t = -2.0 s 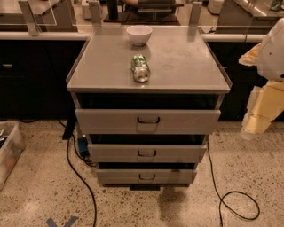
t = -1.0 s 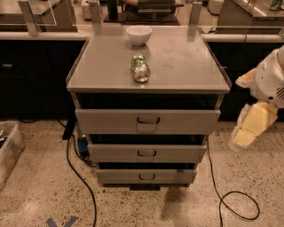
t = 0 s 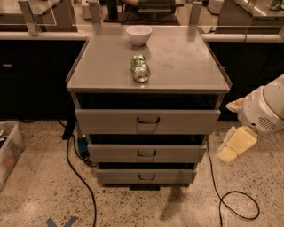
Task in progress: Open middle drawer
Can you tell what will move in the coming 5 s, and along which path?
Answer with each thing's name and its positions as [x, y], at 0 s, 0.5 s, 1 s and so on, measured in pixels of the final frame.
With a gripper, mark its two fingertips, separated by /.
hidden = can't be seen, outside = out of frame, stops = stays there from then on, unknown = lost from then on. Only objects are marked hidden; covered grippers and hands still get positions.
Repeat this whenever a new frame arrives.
robot gripper: [221, 158]/[227, 106] [212, 160]/[219, 111] [203, 163]/[212, 115] [188, 173]/[207, 128] [183, 171]/[206, 129] [183, 170]/[205, 130] [185, 176]/[201, 138] [187, 184]/[205, 147] [184, 185]/[203, 149] [182, 185]/[200, 151] [177, 186]/[196, 153]

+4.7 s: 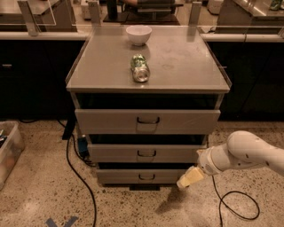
robot gripper: [179, 185]/[197, 152] [176, 186]/[195, 153] [172, 184]/[193, 152] [168, 182]/[190, 151] [165, 179]/[188, 149] [163, 177]/[186, 147] [162, 170]/[183, 141] [161, 170]/[183, 142] [160, 169]/[182, 142] [159, 170]/[181, 142] [158, 172]/[181, 144]

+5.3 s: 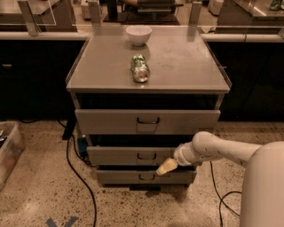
robot gripper: [158, 173]/[180, 145] [158, 179]/[180, 150] [161, 197]/[180, 166] [161, 192]/[180, 161] [160, 186]/[180, 156] [159, 180]/[179, 151] [156, 177]/[178, 148] [156, 177]/[178, 147] [155, 174]/[176, 146] stops

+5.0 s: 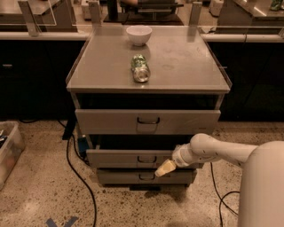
grey drawer with black handle: [147, 153] [147, 154] [147, 156] [147, 157] [147, 168] [147, 168] [147, 168] [147, 169] [147, 170] [147, 173] [148, 180]
robot gripper: [157, 174]/[177, 146] [156, 177]/[176, 148] [155, 179]/[175, 150] [155, 181]/[175, 152] [157, 190]/[173, 166] [158, 193]/[174, 169] [161, 196]/[175, 172] [169, 206]/[183, 176] [169, 209]/[182, 178] [168, 216]/[181, 185] [171, 225]/[183, 198]

